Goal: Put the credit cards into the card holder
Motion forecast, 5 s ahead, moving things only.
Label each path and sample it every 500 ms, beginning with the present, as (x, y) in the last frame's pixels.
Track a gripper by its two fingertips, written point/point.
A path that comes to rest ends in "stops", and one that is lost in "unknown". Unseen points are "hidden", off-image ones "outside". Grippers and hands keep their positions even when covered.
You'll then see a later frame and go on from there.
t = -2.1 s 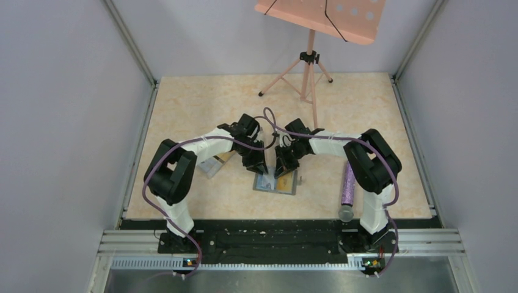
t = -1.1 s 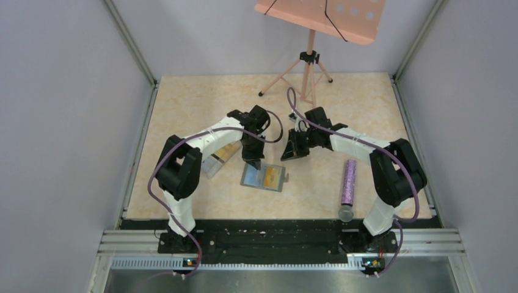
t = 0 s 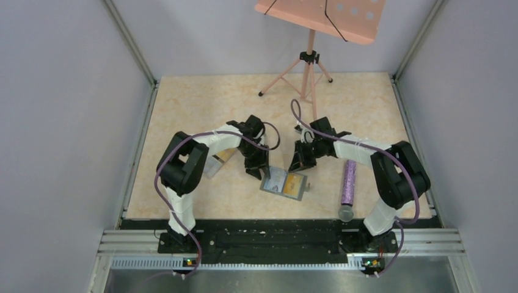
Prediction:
grey card holder with blue sleeves: (284, 184) (284, 184) (284, 184) (283, 185) (283, 184) (284, 184) (284, 184) (277, 182) (268, 179) stops
robot's left gripper: (262, 179)/(270, 177) (266, 174)/(274, 172) (270, 172)/(276, 171) (275, 170)/(276, 170) (272, 173)/(277, 173) (270, 173)/(276, 174) (272, 173)/(279, 173) (281, 174)/(281, 174) (261, 169)/(261, 169) (274, 171)/(281, 170) (275, 167)/(283, 164)
robot's right gripper: (289, 171)/(289, 171) (286, 182)/(286, 182) (284, 181)/(284, 181) (284, 181)/(284, 181) (283, 180)/(283, 180) (283, 180)/(283, 180) (283, 179)/(283, 179) (285, 175)/(285, 175) (284, 161)/(284, 161) (286, 160)/(286, 160) (285, 157)/(285, 157)

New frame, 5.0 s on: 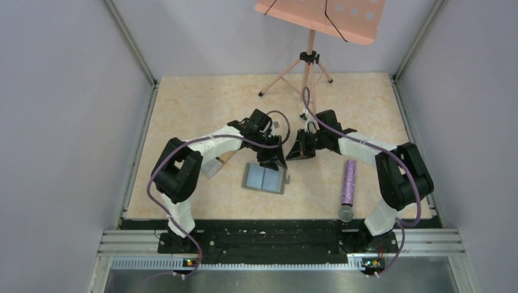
clear plastic card box: (219, 157) (218, 152) (216, 148) (214, 143) (212, 143) (214, 144) (234, 149) (248, 146) (251, 146) (254, 148) (255, 149)
silver credit card: (210, 166) (210, 164) (211, 161) (212, 158) (210, 158) (211, 158) (223, 157) (236, 154) (240, 154) stops
robot's left gripper: (278, 169)/(286, 166) (225, 152)/(233, 146) (202, 172)/(212, 166) (216, 170)/(221, 168) (202, 164)/(211, 155) (202, 172)/(209, 164) (212, 164)/(214, 163) (231, 161)/(237, 158) (228, 162)/(233, 158) (233, 161)/(234, 160) (233, 160)/(235, 159)
robot's right gripper: (286, 159)/(286, 159) (258, 144)/(258, 144) (253, 144)/(253, 144) (252, 145)/(252, 145) (252, 145)/(252, 145) (252, 145)/(252, 145) (253, 146)/(253, 146) (251, 145)/(252, 145) (246, 152)/(251, 151) (244, 155)/(251, 152) (240, 161)/(246, 158)

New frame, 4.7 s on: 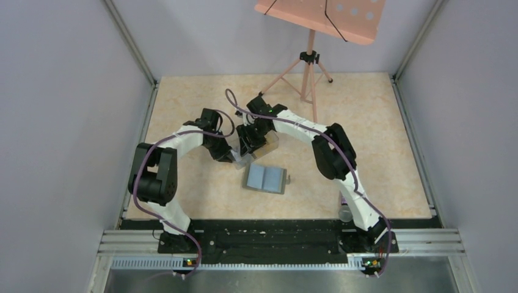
robot's right gripper: (242, 157)/(249, 154) (239, 161)/(244, 159) (235, 161)/(239, 161) (236, 161)/(243, 160) (238, 161)/(244, 160) (242, 158)/(250, 156) (247, 154)/(256, 153) (247, 156)/(253, 155) (243, 158)/(248, 157) (247, 156)/(247, 156) (244, 156)/(244, 156)

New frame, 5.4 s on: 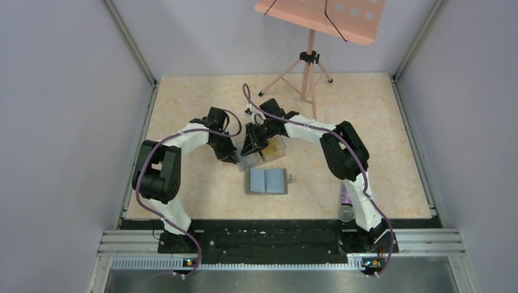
clear plastic card box: (261, 152) (260, 154) (259, 155) (260, 155) (254, 153) (244, 150) stops
silver credit card: (248, 158) (247, 159) (247, 160) (246, 160) (244, 152) (248, 149) (267, 170) (270, 178) stops
robot's left gripper: (237, 162)/(238, 161) (236, 163)/(238, 162) (235, 164)/(236, 164) (236, 164)/(237, 163) (229, 163)/(229, 163) (215, 157)/(221, 153) (243, 178)/(249, 175) (247, 185)/(250, 183) stops
robot's right gripper: (241, 156)/(243, 156) (242, 158)/(245, 158) (235, 159)/(237, 160) (239, 165)/(240, 165) (243, 158)/(243, 158) (253, 149)/(253, 149) (275, 179)/(275, 179) (274, 181)/(274, 181) (274, 184)/(274, 184) stops

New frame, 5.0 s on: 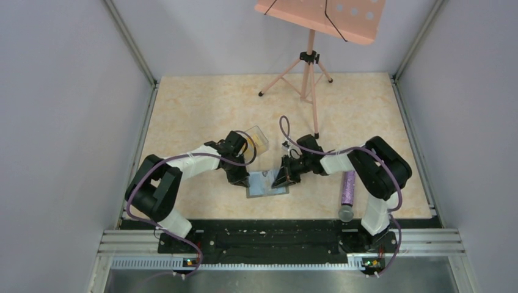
silver credit card: (270, 180) (273, 179) (273, 179) (271, 180) (266, 181) (260, 182) (263, 183) (260, 183) stops
robot's left gripper: (248, 185)/(249, 185) (249, 185)/(250, 185) (249, 185)/(250, 185) (249, 185)/(250, 185) (249, 185)/(250, 185) (248, 183)/(251, 182) (245, 179)/(253, 176) (256, 179)/(263, 175) (245, 184)/(255, 179) (244, 193)/(254, 187) (248, 191)/(257, 184)
robot's right gripper: (273, 186)/(273, 186) (277, 184)/(277, 184) (277, 184)/(277, 184) (274, 186)/(274, 186) (270, 186)/(270, 186) (262, 188)/(264, 189) (264, 186)/(270, 186) (263, 187)/(266, 187) (260, 187)/(267, 187) (264, 182)/(270, 181) (264, 187)/(264, 187)

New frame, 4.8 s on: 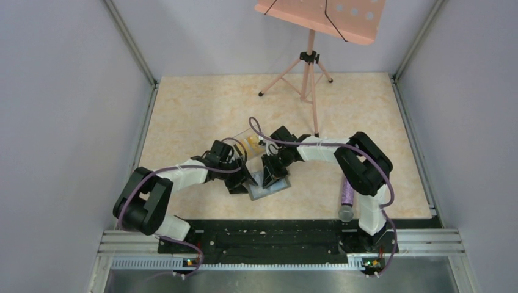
clear plastic card box: (242, 148) (242, 147) (242, 146) (249, 141) stops
robot's left gripper: (248, 191)/(257, 184) (246, 191)/(254, 186) (242, 183)/(253, 177) (250, 186)/(259, 180) (257, 180)/(264, 176) (257, 178)/(257, 178) (243, 181)/(249, 180) (268, 182)/(274, 181) (270, 183)/(270, 183) (271, 183)/(276, 182) (276, 181)/(276, 181)
robot's right gripper: (263, 187)/(264, 187) (262, 189)/(262, 189) (259, 186)/(263, 186) (272, 186)/(273, 185) (272, 187)/(272, 187) (273, 185)/(274, 185) (271, 180)/(272, 180) (273, 171)/(275, 171) (274, 177)/(275, 177) stops

